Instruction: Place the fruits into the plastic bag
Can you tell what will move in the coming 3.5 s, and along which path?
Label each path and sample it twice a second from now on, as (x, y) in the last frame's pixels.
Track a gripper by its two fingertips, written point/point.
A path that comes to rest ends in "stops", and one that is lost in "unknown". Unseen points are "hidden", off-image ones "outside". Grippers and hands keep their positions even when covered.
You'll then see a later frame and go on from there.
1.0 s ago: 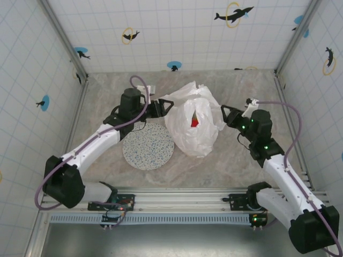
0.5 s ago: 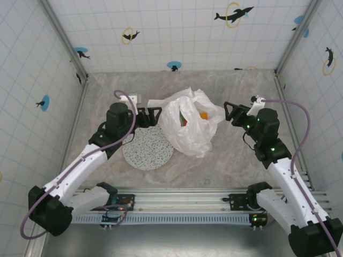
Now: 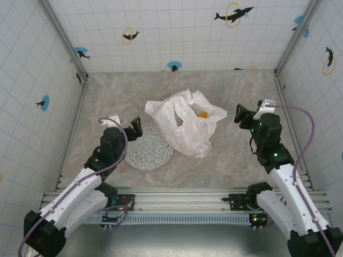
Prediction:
robot's left gripper: (121, 122)/(138, 118) (99, 138)/(117, 131) (93, 143)/(111, 136) (99, 137)/(116, 132) stops
robot's right gripper: (238, 105)/(257, 109) (244, 127)/(263, 134) (244, 141)/(263, 146) (241, 134)/(260, 138) (240, 131)/(259, 134) stops

